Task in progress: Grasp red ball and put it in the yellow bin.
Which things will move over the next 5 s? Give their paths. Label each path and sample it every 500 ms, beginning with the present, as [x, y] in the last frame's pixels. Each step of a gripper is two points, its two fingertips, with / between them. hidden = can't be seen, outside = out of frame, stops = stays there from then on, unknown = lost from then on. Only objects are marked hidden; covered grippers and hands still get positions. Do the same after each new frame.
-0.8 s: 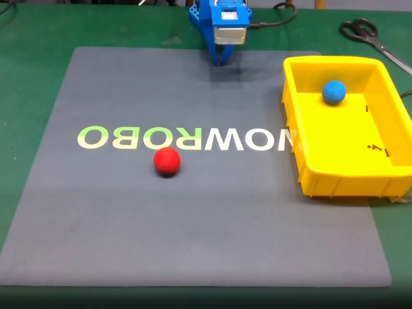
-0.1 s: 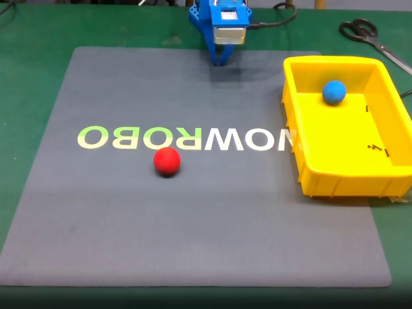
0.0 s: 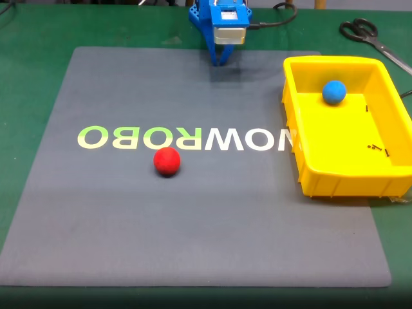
red ball: [167, 161] [167, 161] [167, 161] [167, 161] [167, 161] [167, 161] [167, 161] [167, 161] [201, 134] [259, 88] [317, 43]
blue robot gripper: [216, 64]/[221, 64] [214, 64]/[223, 64] [199, 41]/[240, 44] [161, 58]/[205, 65] [144, 95]/[192, 102] [137, 129]/[188, 135] [142, 154]/[193, 160] [148, 171]/[194, 175] [187, 150]/[225, 151] [250, 105]/[280, 104] [313, 61]/[336, 57]

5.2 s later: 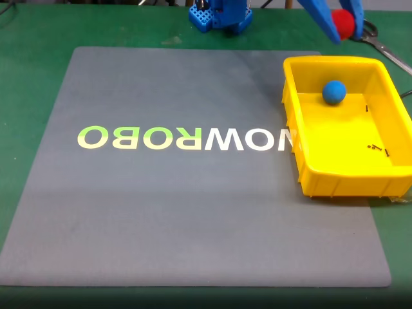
red ball: [340, 24] [346, 103] [352, 161] [358, 135] [364, 109] stops
blue robot gripper: [339, 43]/[358, 39] [346, 54]/[377, 41] [351, 62]/[391, 44] outside outside [212, 37]/[220, 37] [212, 60]/[218, 60] [212, 64]/[218, 64] stops

